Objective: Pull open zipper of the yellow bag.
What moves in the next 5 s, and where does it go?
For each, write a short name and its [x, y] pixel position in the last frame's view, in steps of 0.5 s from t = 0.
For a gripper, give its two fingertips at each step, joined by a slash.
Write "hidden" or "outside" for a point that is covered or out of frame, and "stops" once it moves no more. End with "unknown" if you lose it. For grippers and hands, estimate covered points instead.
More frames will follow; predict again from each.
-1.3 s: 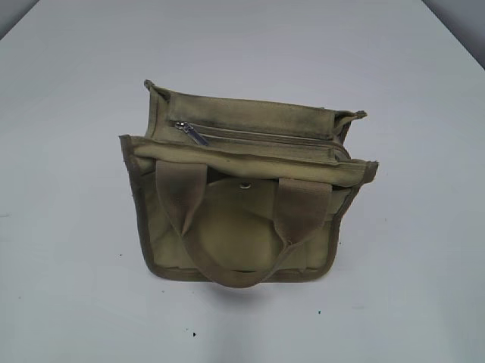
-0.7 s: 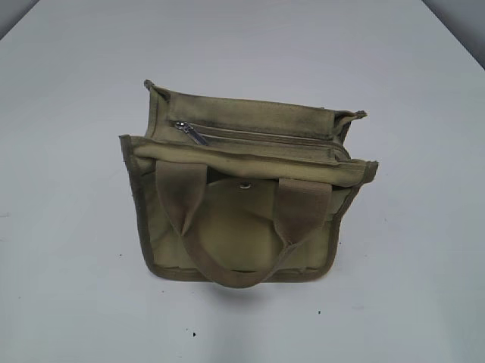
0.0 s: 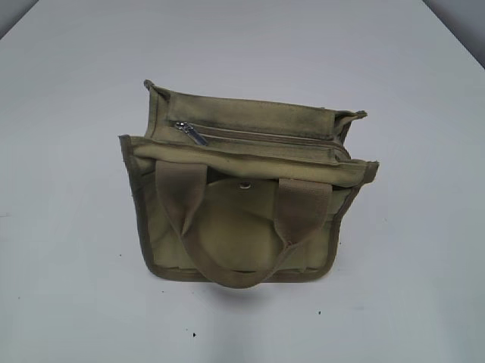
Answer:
left gripper: outside outside outside [134, 82]/[120, 102] [189, 90]/[166, 108] [196, 82]/[171, 88] [197, 83]/[173, 88] [199, 84]/[175, 87] [201, 79]/[177, 83] [201, 77]/[176, 82] outside
right gripper: outside outside outside [370, 124]/[377, 143] [253, 101]/[263, 118] [179, 116]/[190, 130] [190, 122]/[208, 140] [205, 129]/[227, 149] [335, 128]/[352, 141] [372, 125]/[385, 139] outside

